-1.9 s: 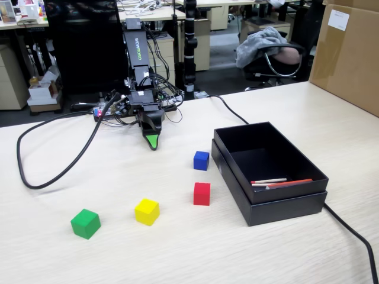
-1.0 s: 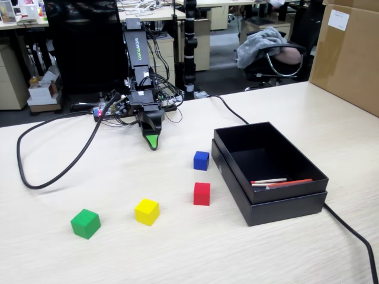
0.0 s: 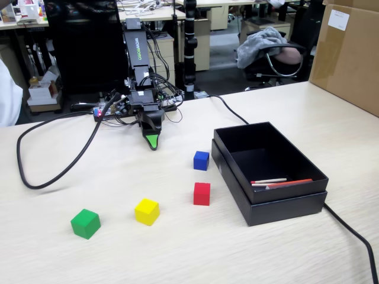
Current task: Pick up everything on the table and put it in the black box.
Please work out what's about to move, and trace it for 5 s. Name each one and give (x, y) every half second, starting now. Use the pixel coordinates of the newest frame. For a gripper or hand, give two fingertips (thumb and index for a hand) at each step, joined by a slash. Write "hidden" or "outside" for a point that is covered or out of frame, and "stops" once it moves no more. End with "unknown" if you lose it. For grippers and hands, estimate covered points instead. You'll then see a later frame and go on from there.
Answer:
green cube: (86, 224) (86, 224) (86, 224) (86, 224) (86, 224) (121, 177) (165, 119) (246, 127) (246, 157) stops
robot gripper: (154, 149)/(153, 148) (142, 141)/(138, 139) (114, 152)/(99, 154) (88, 193)/(65, 202) (89, 214)/(68, 227) (122, 173)/(113, 185) (161, 120)/(166, 128) (237, 128)/(254, 133) (238, 152)/(253, 162) (204, 155)/(213, 164) (170, 157)/(172, 165)

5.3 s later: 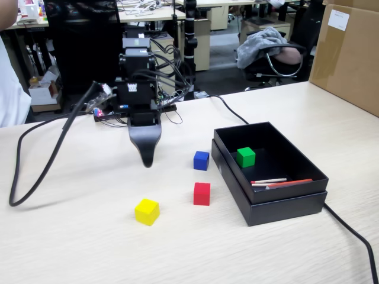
yellow cube: (147, 212) (147, 212) (150, 207) (184, 153) (225, 121) (241, 135) (244, 141) stops
robot gripper: (149, 159)/(148, 166) (146, 191)/(135, 206) (148, 204)/(142, 219) (178, 156)/(182, 165) (216, 127)/(230, 132) (233, 138)/(246, 145) (230, 131)/(246, 134) (224, 132)/(240, 133) (214, 152)/(227, 159) (204, 172)/(214, 185) (199, 184)/(204, 200)

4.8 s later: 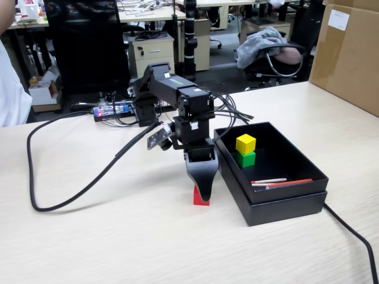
red cube: (202, 194) (201, 190) (228, 129) (255, 161) (261, 172) stops
blue cube: (201, 161) (201, 161) (201, 161) (201, 161) (201, 161) (201, 161) (201, 161) (202, 161) (210, 155) (228, 142) (239, 147)
robot gripper: (198, 183)/(205, 200) (200, 186)/(202, 200) (221, 132)/(233, 139) (236, 147)/(248, 154) (229, 136)/(248, 140) (206, 138)/(216, 146) (194, 153)/(197, 165) (200, 159)/(201, 173) (207, 154)/(211, 165) (222, 141)/(232, 151) (233, 146)/(245, 155)

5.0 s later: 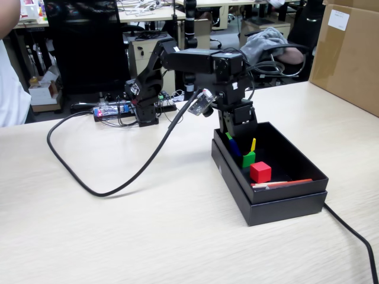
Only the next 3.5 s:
blue cube: (239, 147) (237, 160) (236, 165) stops
robot gripper: (233, 146)/(245, 155) (232, 146)/(247, 154) (208, 126)/(221, 126) (171, 124)/(172, 115) (163, 141)/(162, 131) (157, 147)/(157, 145) stops
passerby's hand: outside outside outside outside outside (241, 33)/(245, 40) (223, 58)/(228, 63) outside

